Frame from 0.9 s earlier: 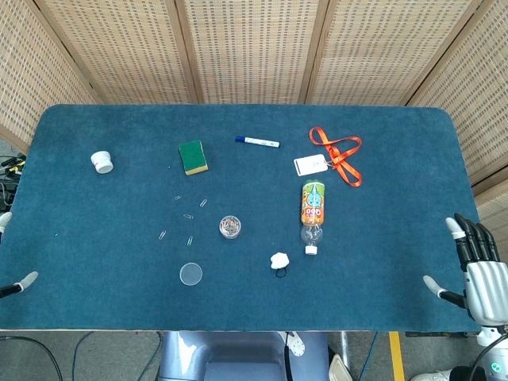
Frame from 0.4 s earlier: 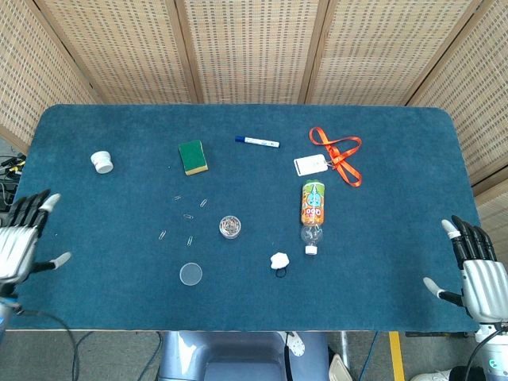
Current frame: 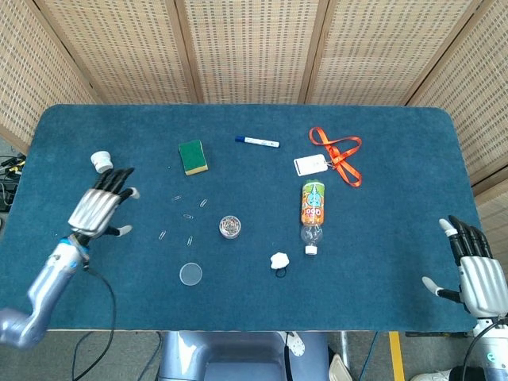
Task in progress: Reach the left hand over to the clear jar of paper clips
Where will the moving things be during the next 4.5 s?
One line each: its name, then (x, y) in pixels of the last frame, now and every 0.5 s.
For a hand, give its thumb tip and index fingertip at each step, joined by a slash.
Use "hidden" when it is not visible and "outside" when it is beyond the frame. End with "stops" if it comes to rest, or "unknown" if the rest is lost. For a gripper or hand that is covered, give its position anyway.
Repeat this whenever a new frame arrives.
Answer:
silver paper clip: (188, 216) (188, 216) (188, 216) (188, 216) hidden hidden (221, 221) (222, 222) (222, 222) hidden
left robot hand: (131, 228)/(138, 197) (174, 221)/(181, 207) (185, 221)/(191, 211) (186, 220)/(191, 211) (188, 220)/(189, 216) (189, 218)/(190, 215) (209, 221)/(210, 218) (221, 223)/(222, 220) (222, 226)/(226, 217) (223, 230)/(233, 211)
right robot hand: (423, 278)/(441, 220) (424, 276)/(441, 219) (423, 275)/(441, 218) (424, 275)/(441, 218) (425, 275)/(442, 218) (425, 276)/(443, 219) (428, 276)/(447, 219) (430, 276)/(450, 219) stops

